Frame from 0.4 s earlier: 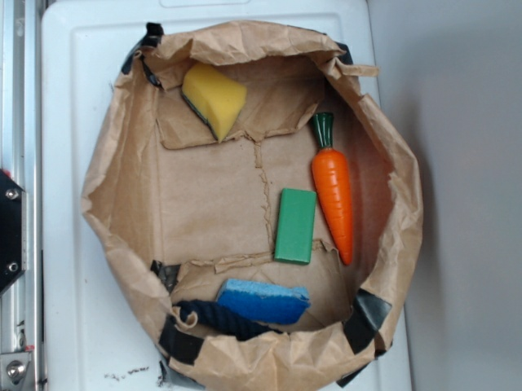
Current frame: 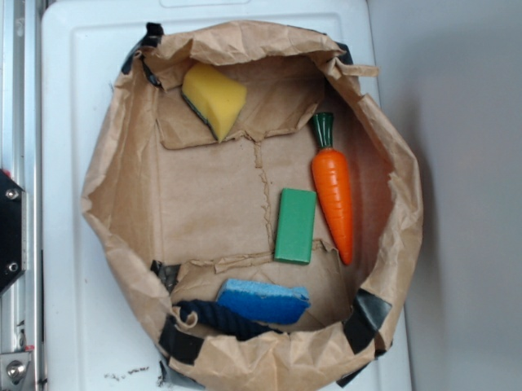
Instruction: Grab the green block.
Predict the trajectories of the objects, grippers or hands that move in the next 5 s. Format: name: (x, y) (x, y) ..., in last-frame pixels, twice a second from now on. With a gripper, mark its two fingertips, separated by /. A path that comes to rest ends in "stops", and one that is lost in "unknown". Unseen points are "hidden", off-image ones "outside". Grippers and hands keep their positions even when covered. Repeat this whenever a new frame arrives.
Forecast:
robot gripper: outside outside (206, 300)/(181, 161) (236, 289)/(200, 149) (266, 279)/(219, 137) (277, 266)/(222, 143) (294, 245)/(227, 152) (310, 232)/(238, 163) (318, 249)/(269, 181) (305, 245)/(258, 166) (305, 247)/(254, 166)

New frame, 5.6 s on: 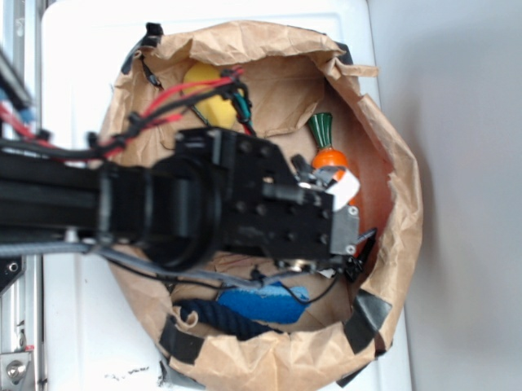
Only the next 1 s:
robot gripper: (328, 253)/(285, 189) (316, 240)/(279, 207) (277, 262)/(240, 226)

